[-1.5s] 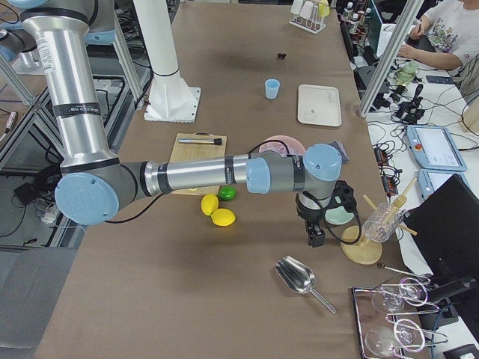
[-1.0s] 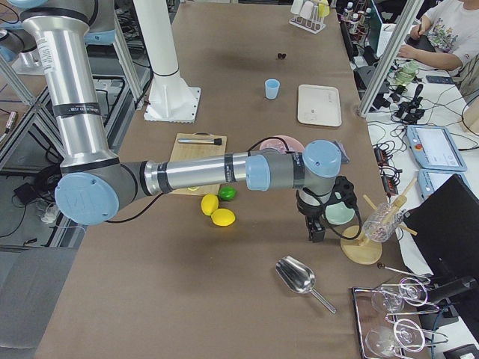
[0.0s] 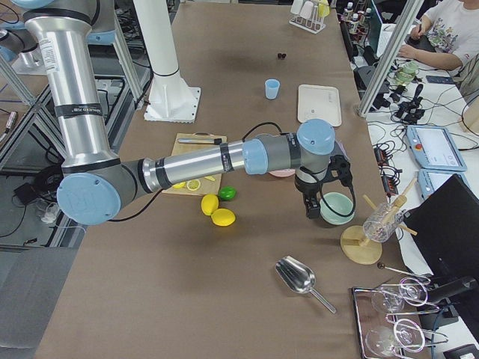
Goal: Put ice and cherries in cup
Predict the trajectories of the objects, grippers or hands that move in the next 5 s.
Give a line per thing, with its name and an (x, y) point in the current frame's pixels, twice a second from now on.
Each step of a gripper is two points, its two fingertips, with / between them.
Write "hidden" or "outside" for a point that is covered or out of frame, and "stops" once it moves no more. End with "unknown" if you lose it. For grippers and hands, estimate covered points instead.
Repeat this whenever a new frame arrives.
clear ice cube: hidden hidden (282, 159) hidden hidden hidden hidden hidden (282, 159) (281, 159) (284, 144)
robot's left gripper: outside outside outside outside outside outside/(285, 0) stops
robot's right gripper: (302, 190)/(310, 215) (293, 154)/(299, 175) (279, 142)/(287, 161) (278, 135)/(286, 153) (277, 146)/(284, 162) (274, 150)/(282, 166) (274, 152)/(281, 166) (275, 154)/(279, 163) (275, 153)/(278, 160) (275, 154)/(277, 158) (277, 150)/(279, 154)

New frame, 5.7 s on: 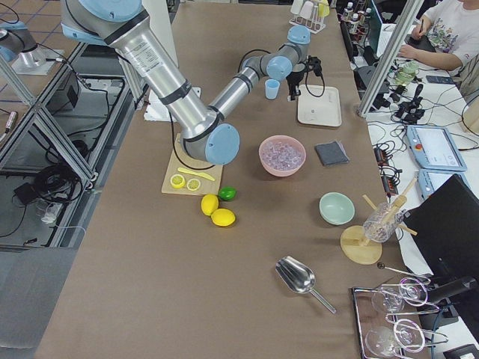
clear ice cube: (293, 99) (286, 93) (279, 87) (274, 82) hidden hidden hidden hidden hidden hidden hidden
robot's right gripper: (291, 97)/(292, 100) (286, 79)/(287, 82) (278, 76)/(279, 79) (273, 76)/(274, 81) (287, 66)/(289, 79) (301, 94)/(305, 107) (296, 134)/(305, 144) (291, 145)/(300, 154) (288, 148)/(297, 156) (289, 153)/(295, 160) (289, 156)/(295, 162)

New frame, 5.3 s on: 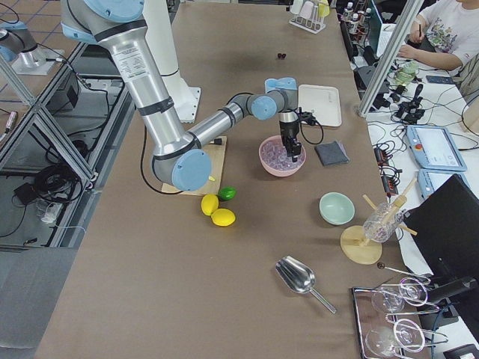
clear ice cube: (293, 159) (293, 154) (294, 149) (293, 135) (284, 94) (280, 80) (278, 81) (275, 83) hidden hidden hidden
robot's right gripper: (289, 157)/(295, 162) (290, 159)/(293, 162) (291, 155)/(293, 158) (290, 135)/(293, 138) (282, 90)/(283, 93) (273, 74)/(274, 76) (271, 76)/(272, 78) (274, 74)/(275, 80) (278, 68)/(280, 79) (282, 102)/(290, 114) (278, 136)/(289, 148)

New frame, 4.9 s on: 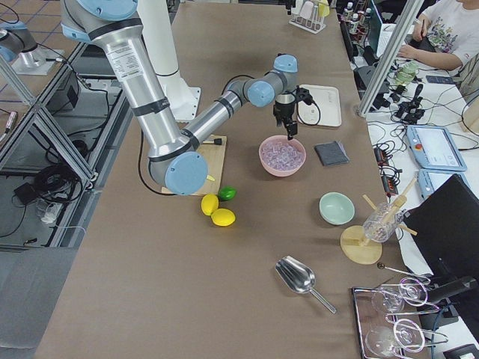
clear ice cube: (287, 162) (287, 162) (287, 162) (287, 162) (287, 162) (286, 161) (285, 160) (284, 155) (286, 135) (289, 105) (284, 89)
robot's right gripper: (279, 132)/(289, 144) (281, 151)/(292, 163) (282, 156)/(294, 169) (282, 151)/(293, 164) (279, 151)/(290, 164) (279, 152)/(288, 162) (280, 154)/(285, 160) (282, 153)/(286, 157) (284, 133)/(287, 137) (289, 98)/(291, 102) (284, 77)/(285, 80)

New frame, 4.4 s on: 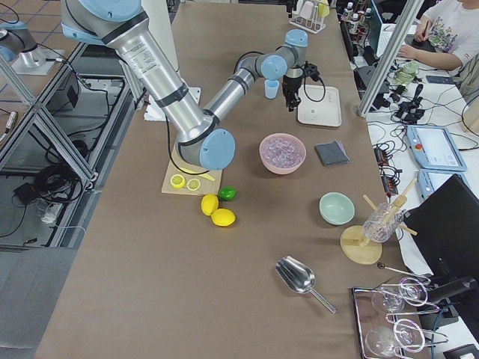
clear ice cube: (290, 110) (285, 93) (280, 79) (272, 82) (274, 83) hidden hidden hidden hidden hidden hidden
robot's left gripper: (293, 12)/(289, 18) (294, 12)/(289, 18) (297, 11)/(291, 18) (297, 10)/(292, 18) (297, 10)/(292, 18) (298, 14)/(293, 22) (291, 36)/(286, 43) (283, 49)/(278, 56) (281, 52)/(276, 57) (280, 55)/(279, 56) (286, 56)/(285, 57)
robot's right gripper: (288, 107)/(291, 111) (287, 80)/(289, 84) (276, 77)/(277, 80) (270, 79)/(271, 82) (273, 80)/(274, 83) (273, 71)/(278, 81) (289, 72)/(295, 85) (292, 115)/(304, 130) (282, 145)/(297, 162) (275, 156)/(290, 173) (265, 175)/(281, 193)

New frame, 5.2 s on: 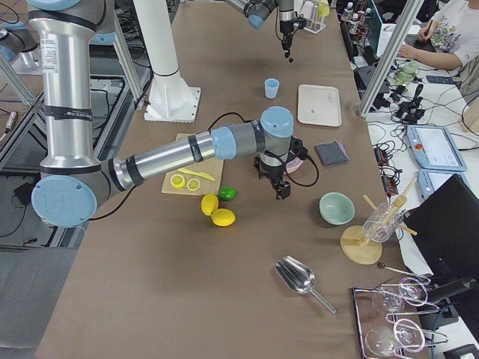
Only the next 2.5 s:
pair of dark cherries: (290, 59) (282, 70) (277, 77) hidden hidden hidden
robot's left gripper: (286, 57)/(285, 58) (279, 67)/(278, 68) (273, 74)/(272, 75) (272, 72)/(269, 75) (290, 41)/(289, 46) outside/(293, 5)
robot's right gripper: (261, 181)/(278, 199) (259, 194)/(276, 214) (260, 198)/(277, 217) stops

